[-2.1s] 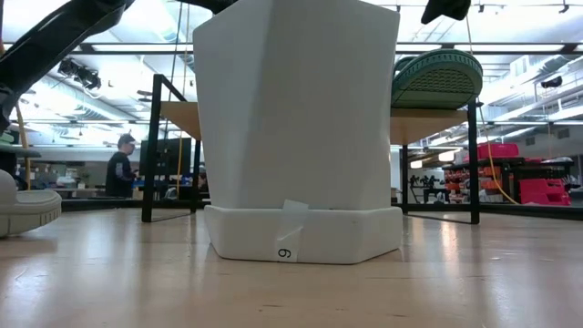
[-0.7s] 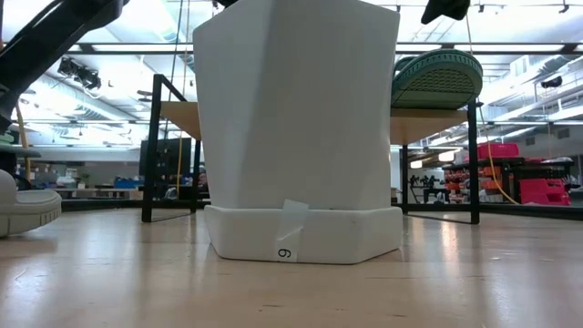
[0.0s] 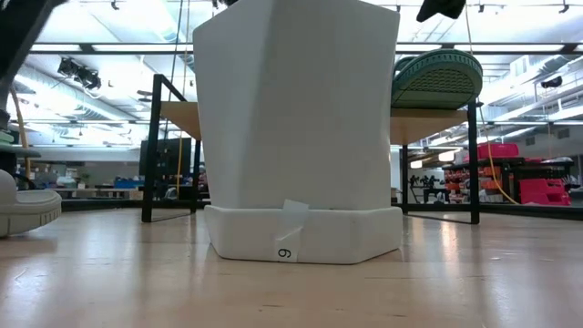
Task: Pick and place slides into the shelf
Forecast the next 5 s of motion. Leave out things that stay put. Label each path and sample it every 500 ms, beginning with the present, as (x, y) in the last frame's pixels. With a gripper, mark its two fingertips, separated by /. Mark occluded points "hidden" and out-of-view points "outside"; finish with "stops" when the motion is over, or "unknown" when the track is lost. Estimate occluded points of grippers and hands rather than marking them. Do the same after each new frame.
robot's left gripper: (265, 45)/(269, 34) outside outside outside outside (236, 13)/(236, 13) (197, 45)/(197, 45) (137, 54)/(137, 53) (6, 31)/(6, 29) outside (5, 175)/(15, 148)

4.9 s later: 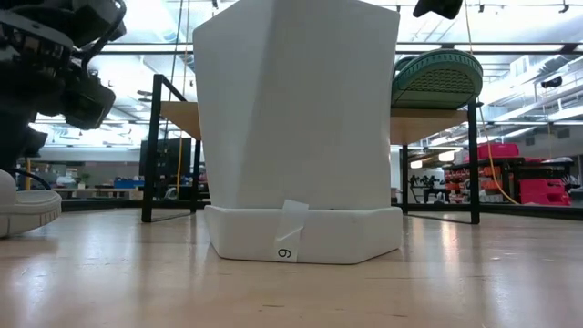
white slide sandal: (20, 210) (20, 210) (20, 210) (20, 210) (20, 210) (19, 210) (16, 203) (13, 196) (16, 162) (44, 4) hidden
robot's left gripper: (1, 171)/(11, 146) (36, 178)/(41, 153) (45, 182)/(43, 157) (38, 212)/(28, 193) (24, 226)/(9, 212) (25, 226)/(12, 216) (13, 224)/(10, 223) (12, 188)/(10, 185) (21, 156)/(18, 152) (59, 19)/(57, 13) outside

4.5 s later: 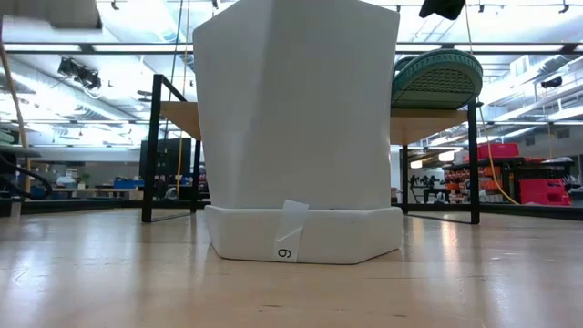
white slide sandal: (44, 4) hidden hidden (102, 6) (153, 33) (181, 55) (210, 79) (218, 88) (222, 88) (223, 79) (220, 75)
green slide sandal: (435, 80) (435, 80) (435, 80) (435, 80) (435, 80) (435, 80) (435, 80) (435, 80) (437, 80) (448, 79) (452, 77)
robot's left gripper: (59, 19)/(57, 13) outside outside (144, 5)/(144, 2) (164, 28)/(164, 26) (191, 54)/(191, 51) (210, 70)/(210, 68) (219, 90)/(220, 88) (224, 94)/(224, 92) (233, 112)/(233, 111) (228, 113)/(228, 111)

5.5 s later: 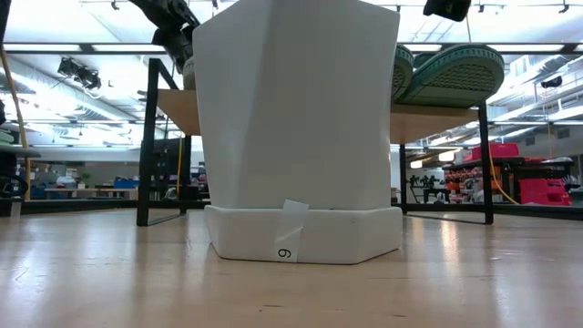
green slide sandal: (375, 73) (372, 72) (373, 71) (378, 72) (381, 72) (381, 72) (381, 72) (381, 72) (381, 72) (382, 72) (390, 72)
robot's left gripper: (221, 105)/(221, 104) (217, 107)/(217, 105) (222, 108)/(222, 105) (221, 114)/(221, 112) (226, 114)/(227, 111) (226, 114)/(227, 111) (239, 86)/(241, 82) (197, 65)/(197, 60) (185, 80)/(184, 75) (188, 84)/(187, 80) (197, 84)/(196, 79)

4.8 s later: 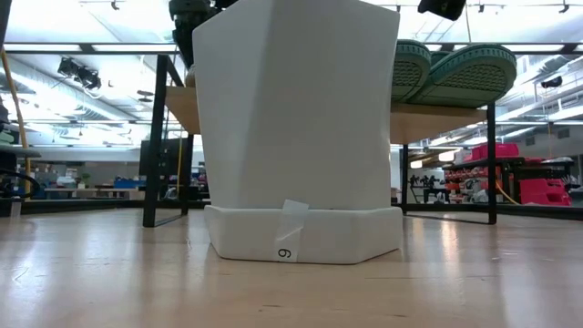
wooden shelf with black frame: (320, 133) (321, 133) (325, 133) (338, 133) stops
green slide sandal: (463, 77) (463, 77) (469, 76) (482, 75) stops
green slide sandal: (390, 72) (389, 71) (394, 71) (406, 71) stops
robot's left gripper: (197, 84)/(196, 79) (196, 99)/(196, 95) (204, 100)/(204, 97) (203, 106)/(203, 101) (212, 89)/(212, 86) (251, 51)/(252, 45) (307, 9)/(307, 8) outside outside (230, 28)/(230, 28) (189, 47)/(189, 47)
robot's right gripper: outside outside outside outside outside outside/(413, 0) outside outside outside (445, 7)/(445, 7) (414, 21)/(414, 21)

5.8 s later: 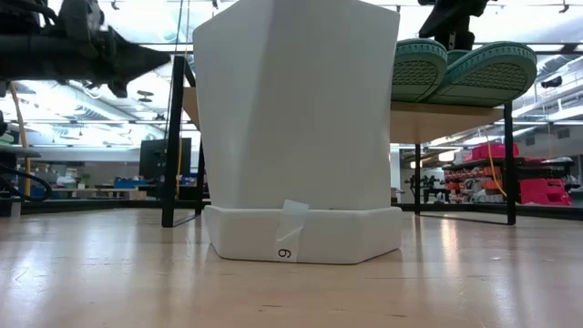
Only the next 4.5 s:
robot's left gripper: (169, 57)/(169, 57) (146, 19)/(146, 19) (150, 62)/(150, 62) (142, 76)/(142, 76) (150, 81)/(148, 77) (150, 80)/(149, 78) (151, 75)/(150, 72) stops
robot's right gripper: (412, 22)/(412, 22) (412, 21)/(412, 22) (411, 22)/(411, 22) (423, 18)/(423, 18) (472, 16)/(472, 16) (499, 40)/(499, 40) (485, 52)/(485, 52) (459, 52)/(459, 52) (440, 57)/(440, 57) (438, 52)/(438, 52)

